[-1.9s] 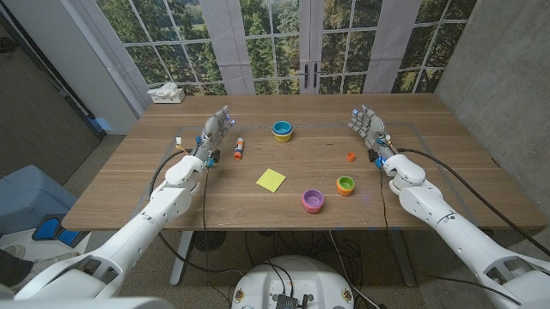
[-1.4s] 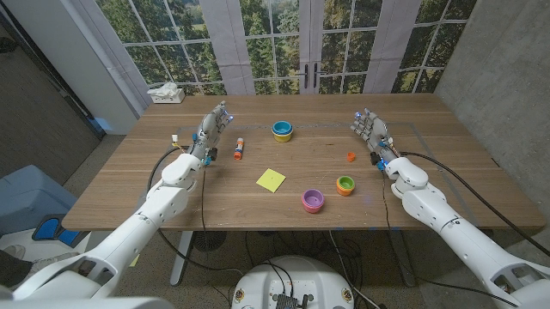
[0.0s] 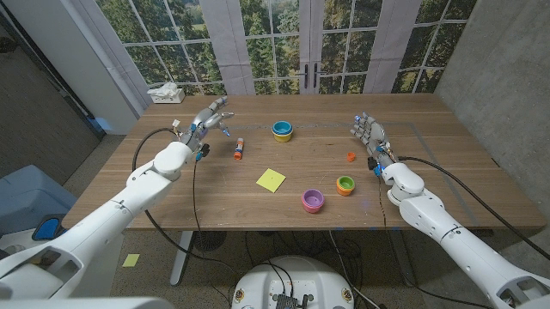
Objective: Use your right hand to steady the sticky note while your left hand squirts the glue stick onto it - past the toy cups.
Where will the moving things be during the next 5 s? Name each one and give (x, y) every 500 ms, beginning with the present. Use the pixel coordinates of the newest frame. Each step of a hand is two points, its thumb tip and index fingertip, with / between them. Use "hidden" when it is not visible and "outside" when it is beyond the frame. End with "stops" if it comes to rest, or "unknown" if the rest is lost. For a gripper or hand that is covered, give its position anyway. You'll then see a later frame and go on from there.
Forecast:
left hand: (229, 135)/(226, 98) (231, 130)/(232, 101) (231, 127)/(237, 104) (225, 128)/(237, 108) (222, 130)/(239, 114) (221, 132)/(240, 121) (220, 135)/(239, 128) (220, 139)/(238, 134) (221, 145)/(240, 140) (223, 148)/(241, 144) (227, 151)/(243, 147)

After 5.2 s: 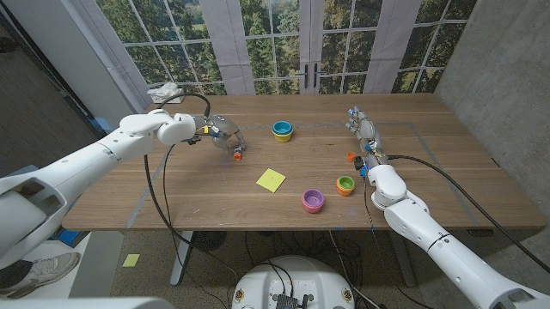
orange and white glue stick: (239, 149) (237, 149) (238, 149) (238, 148) (237, 148) (238, 148) (237, 149) (238, 149) (239, 137) (240, 133) (241, 131)
left hand: (228, 152)/(244, 149) (229, 152)/(245, 150) (232, 153)/(246, 150) (232, 151)/(245, 149) (232, 150)/(245, 149) (233, 151)/(245, 149) (232, 152)/(244, 150) (233, 152)/(245, 151) (234, 140)/(245, 136) (235, 135)/(247, 132) (237, 135)/(248, 129)
right hand: (350, 112)/(356, 107) (350, 111)/(355, 107) (349, 110)/(354, 105) (348, 107)/(353, 103) (347, 105)/(351, 101) (347, 105)/(350, 100) (346, 104)/(350, 100) (346, 104)/(350, 100) (346, 108)/(348, 102) (348, 122)/(346, 108) (349, 128)/(344, 116)

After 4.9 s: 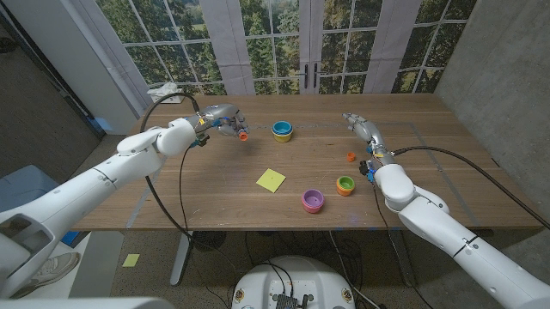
orange and white glue stick: (241, 131) (242, 131) (244, 130) (246, 130) (249, 130) (251, 131) (251, 132) (252, 135) (254, 139) (255, 143) (255, 145)
left hand: (236, 135)/(247, 130) (238, 134)/(249, 129) (240, 134)/(251, 128) (243, 134)/(253, 127) (246, 135)/(256, 127) (247, 135)/(258, 126) (248, 136)/(258, 127) (249, 140)/(259, 130) (250, 143)/(259, 134) (251, 146)/(260, 138) (251, 149)/(260, 142)
right hand: (349, 127)/(344, 115) (351, 132)/(343, 121) (351, 137)/(341, 126) (345, 141)/(337, 131) (336, 144)/(333, 135) (327, 147)/(328, 138) (321, 151)/(322, 141) (315, 155)/(316, 146) (310, 160)/(311, 150) (305, 165)/(305, 155) (301, 169)/(299, 158)

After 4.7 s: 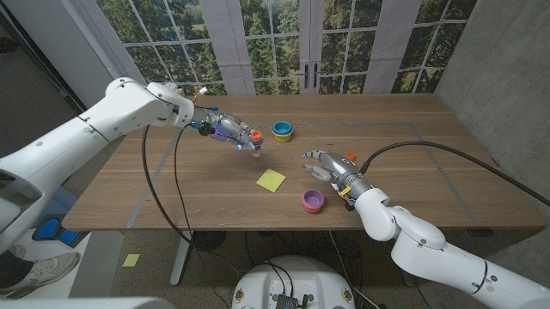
orange and white glue stick: (256, 144) (254, 146) (253, 149) (253, 151) (254, 153) (254, 155) (254, 157) (257, 157) (260, 156) (263, 157) (266, 158)
left hand: (252, 148)/(260, 140) (250, 149)/(259, 143) (249, 151)/(259, 145) (249, 154)/(259, 147) (249, 156)/(260, 149) (250, 158)/(260, 151) (251, 160)/(260, 154) (254, 160)/(262, 153) (256, 160)/(264, 153) (260, 161)/(267, 154) (263, 162)/(271, 154)
right hand: (303, 167)/(302, 156) (300, 171)/(297, 159) (296, 176)/(291, 163) (293, 181)/(286, 168) (290, 184)/(281, 172) (288, 186)/(277, 174) (286, 187)/(273, 176) (283, 187)/(270, 176) (281, 187)/(268, 176) (280, 188)/(269, 178) (280, 188)/(271, 180)

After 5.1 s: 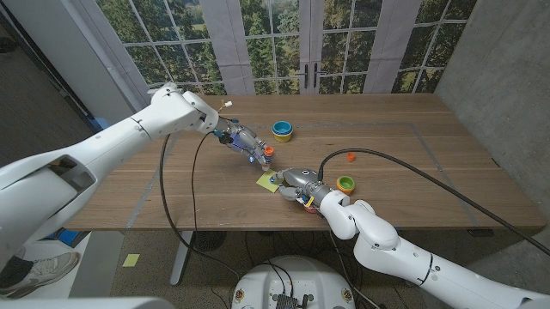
orange and white glue stick: (267, 158) (269, 160) (271, 164) (272, 167) (272, 171) (270, 173) (267, 169) (265, 163) (263, 156) (261, 149) (258, 144)
left hand: (264, 162)/(271, 154) (265, 164)/(272, 156) (266, 167)/(275, 160) (268, 170)/(276, 163) (267, 174)/(277, 167) (265, 177)/(274, 170) (263, 173)/(272, 166) (261, 166)/(270, 159) (260, 160)/(268, 152) (258, 154)/(266, 145) (254, 147)/(262, 139)
right hand: (280, 188)/(271, 180) (281, 187)/(273, 180) (282, 186)/(275, 180) (283, 186)/(276, 181) (284, 187)/(277, 182) (284, 187)/(276, 181) (283, 186)/(275, 181) (283, 184)/(276, 177) (284, 181)/(277, 174) (284, 179)/(278, 170) (283, 170)/(278, 160)

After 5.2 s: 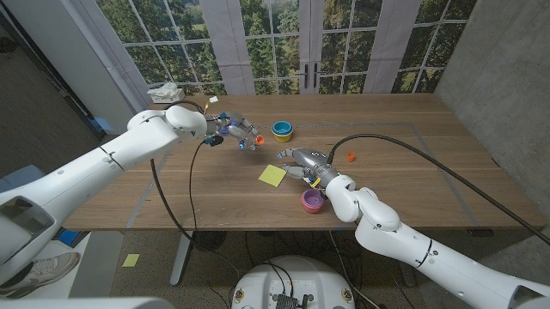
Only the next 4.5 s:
orange and white glue stick: (256, 142) (251, 138) (245, 135) (242, 137) (240, 140) (236, 142) (232, 145) (230, 151) (229, 155) (229, 156)
left hand: (252, 144)/(260, 136) (247, 141)/(255, 132) (241, 138)/(250, 130) (238, 140)/(247, 134) (235, 142)/(244, 137) (231, 144)/(241, 140) (228, 146)/(237, 142) (227, 148)/(235, 142) (230, 147)/(235, 135) (239, 142)/(237, 117)
right hand: (283, 167)/(278, 156) (286, 160)/(284, 148) (288, 154)/(286, 142) (289, 149)/(288, 140) (289, 144)/(289, 137) (292, 144)/(290, 134) (295, 145)/(292, 132) stops

